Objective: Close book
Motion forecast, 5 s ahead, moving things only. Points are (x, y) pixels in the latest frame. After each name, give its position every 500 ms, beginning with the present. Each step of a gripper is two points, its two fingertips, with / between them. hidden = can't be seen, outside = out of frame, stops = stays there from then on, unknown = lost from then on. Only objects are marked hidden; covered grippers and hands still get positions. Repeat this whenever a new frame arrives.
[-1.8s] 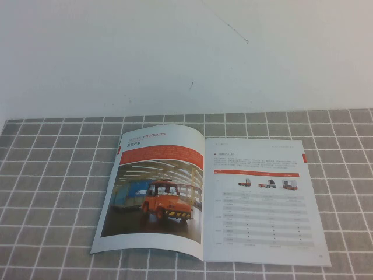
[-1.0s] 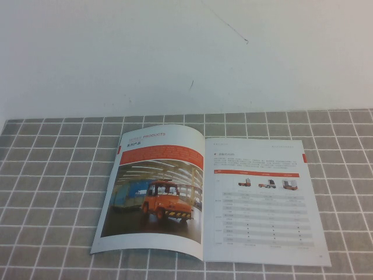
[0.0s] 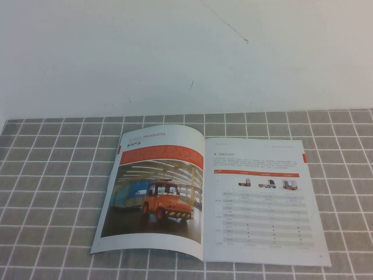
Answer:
white brochure with vehicle pictures: (209, 195) (209, 195) (209, 195) (209, 195) (209, 195) (209, 195) (210, 195) (213, 193) (215, 192) (243, 192) (264, 195)
left gripper: outside outside outside (2, 232)/(6, 242) (38, 222)/(41, 232) (92, 201)/(93, 211) (116, 190)/(116, 198) (122, 187)/(122, 195) (128, 184)/(128, 191) (170, 171)/(171, 178) (174, 153)/(173, 161)
right gripper: outside outside outside outside (368, 154)/(369, 164) (327, 176)/(329, 185) (298, 196)/(300, 203) (294, 204)/(296, 212) (291, 212)/(293, 220) (298, 213)/(299, 221) (326, 178)/(327, 192)

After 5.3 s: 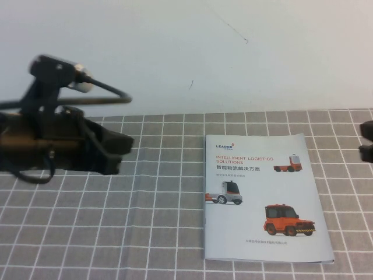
left gripper: (132, 139)/(130, 149) (69, 169)/(69, 176) (5, 198)/(8, 204) (6, 202)/(8, 207) (7, 203)/(9, 208) outside outside outside outside outside outside

